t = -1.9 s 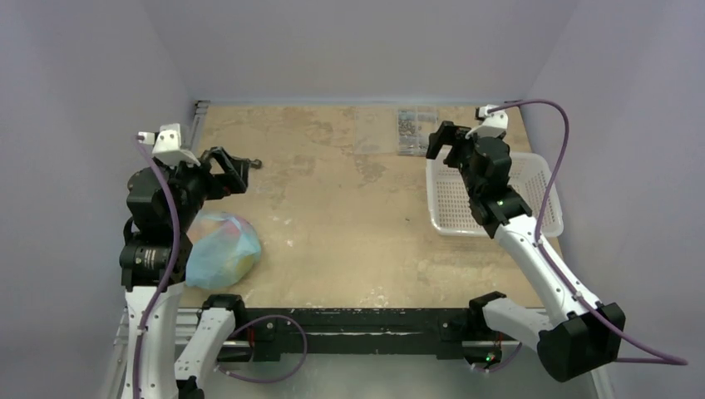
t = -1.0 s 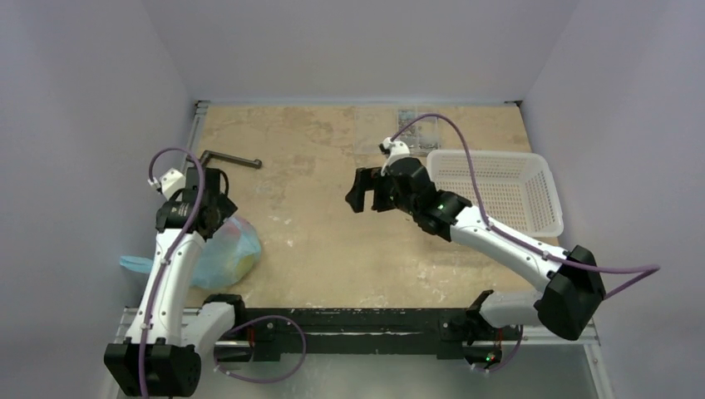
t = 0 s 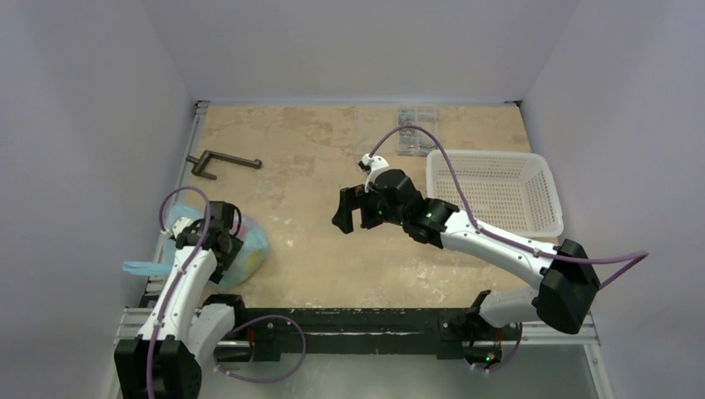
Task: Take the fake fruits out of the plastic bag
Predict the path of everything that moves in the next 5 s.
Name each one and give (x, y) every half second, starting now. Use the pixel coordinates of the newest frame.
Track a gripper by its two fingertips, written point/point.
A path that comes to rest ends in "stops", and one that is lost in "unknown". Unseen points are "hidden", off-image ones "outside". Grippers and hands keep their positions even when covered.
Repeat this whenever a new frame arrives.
light blue plastic bag: (220, 249) (267, 230) (316, 230) (315, 228) (315, 230) (316, 234) (320, 238) (324, 240) stops
orange fake peach: hidden hidden hidden (301, 214) (295, 219) (297, 225) (300, 228) (303, 228) (307, 225) (310, 224) hidden
robot's left gripper: (217, 274)/(230, 254) (272, 244)/(280, 240) (309, 251)/(334, 246) (266, 245)/(296, 237) (245, 265)/(271, 251) (268, 260)/(285, 252) (280, 256)/(293, 251) (293, 253)/(294, 253) (297, 249)/(297, 249) (301, 249)/(301, 249) (307, 248)/(307, 248)
robot's right gripper: (333, 220)/(361, 210) (331, 226)/(358, 215) (338, 219)/(366, 206) (325, 237)/(350, 220) (306, 260)/(327, 239) (319, 246)/(320, 245) (328, 246)/(328, 245) (333, 241)/(335, 238) (321, 235)/(343, 218) (313, 261)/(335, 254) (315, 254)/(331, 252)

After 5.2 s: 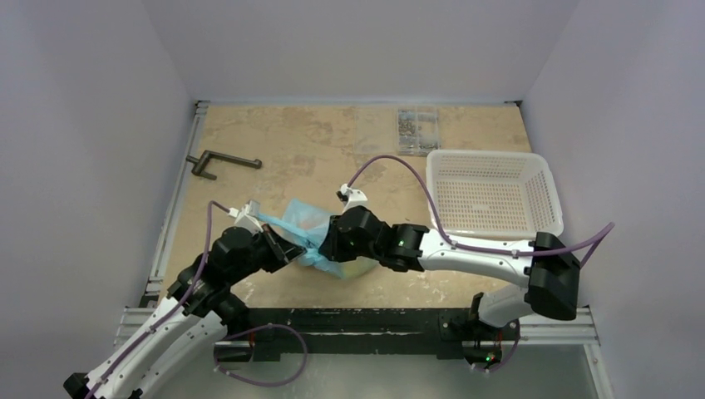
robot's left gripper: (304, 249)/(305, 249) (279, 249)/(280, 249) (285, 254)/(299, 254) (298, 246)/(314, 257) (292, 240)/(293, 241) (292, 239)/(293, 239) (301, 242)/(302, 242) (302, 241)/(302, 241) (299, 240)/(300, 240) (277, 244)/(278, 244) (268, 236)/(290, 241)
robot's right gripper: (321, 249)/(325, 248) (328, 233)/(330, 233) (324, 238)/(326, 238) (324, 238)/(326, 238) (328, 233)/(329, 233) (341, 229)/(342, 229) (349, 226)/(368, 216) (323, 262)/(338, 232) (332, 243)/(336, 236) (351, 204)/(352, 203) (342, 223)/(343, 222)

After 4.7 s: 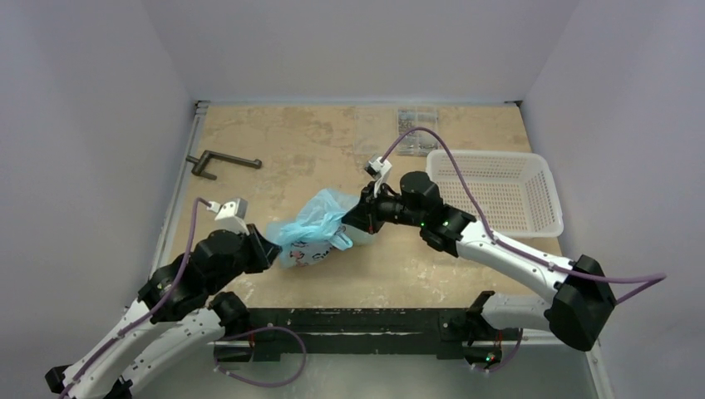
light blue plastic bag: (319, 229) (319, 235) (320, 236) (322, 236) (320, 233) (313, 227) (313, 228) (311, 223) (300, 203) (298, 204) (303, 222)
robot's left gripper: (277, 247)/(280, 247) (278, 211)/(301, 228) (292, 221)/(307, 242) (291, 216)/(300, 227) (283, 208)/(284, 208) (253, 188)/(254, 188) (262, 189)/(263, 190) (261, 188)/(262, 189) (234, 188)/(235, 188) (227, 253)/(247, 250) (266, 275)/(287, 265)
robot's right gripper: (341, 218)/(342, 217) (341, 224)/(342, 223) (343, 227)/(343, 226) (344, 227)/(344, 226) (348, 220)/(348, 219) (349, 212)/(352, 211) (323, 187)/(349, 172) (315, 206)/(326, 199) (306, 165)/(308, 164) (310, 197)/(320, 189) (318, 195)/(340, 178)

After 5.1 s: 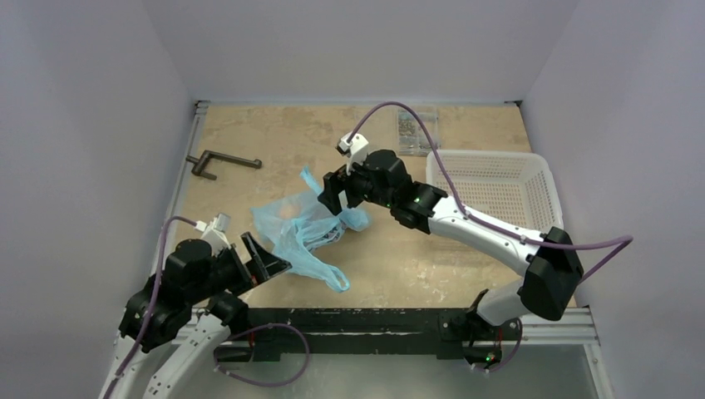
light blue plastic bag: (304, 227) (304, 229) (311, 210) (299, 193) (299, 213) (303, 216) (308, 218) (308, 221) (307, 222) (308, 221) (303, 209)
robot's left gripper: (268, 276)/(290, 263) (285, 278)/(311, 262) (283, 235)/(284, 235) (266, 231)/(267, 231) (286, 254)/(287, 254) (290, 257)/(290, 257) (280, 253)/(293, 252) (278, 224)/(306, 228) (281, 212)/(316, 219) (298, 213)/(310, 216) (257, 192)/(258, 192)
robot's right gripper: (319, 197)/(341, 180) (309, 207)/(333, 190) (324, 173)/(325, 173) (315, 138)/(318, 137) (333, 185)/(362, 176) (331, 216)/(351, 216) (324, 225)/(327, 225) (323, 225)/(324, 225) (322, 224)/(323, 224) (322, 225)/(323, 225) (347, 237)/(348, 237)

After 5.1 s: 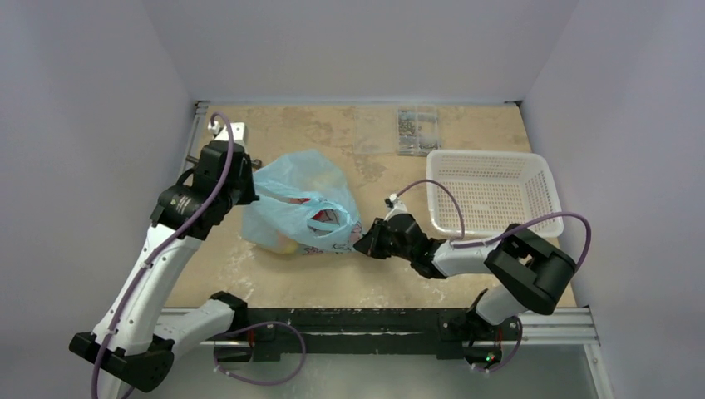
light blue plastic bag: (302, 206) (306, 217) (309, 221) stops
orange fake peach: hidden (297, 224) (299, 225) (301, 227) (301, 228) (300, 228) (300, 228) (300, 228) (305, 228) (323, 226) (369, 184)
robot's left gripper: (249, 186)/(250, 186) (268, 205)/(269, 205) (282, 214)/(283, 214) (284, 223)/(285, 224) stops
robot's right gripper: (354, 245)/(355, 245) (347, 236)/(359, 235) (327, 251)/(342, 239) (280, 297)/(283, 291) (301, 257)/(310, 249) (298, 238)/(317, 230) (287, 221)/(315, 217) (285, 225)/(313, 222) (292, 222)/(315, 218) (304, 226)/(326, 218) (350, 190)/(375, 185)

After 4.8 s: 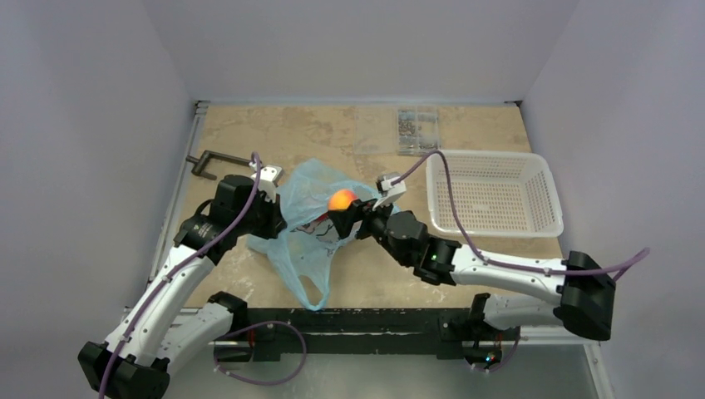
orange fake peach: (343, 202) (427, 145) hidden (443, 188) stops
robot's right gripper: (332, 210)/(355, 203) (405, 147)/(431, 155) (438, 169)/(459, 181) (437, 176)/(457, 189) (435, 160)/(462, 177) (359, 183)/(390, 175) (302, 252)/(317, 235) (307, 240)/(324, 230) (300, 223)/(326, 212) (300, 213)/(321, 204) (305, 212)/(318, 206)

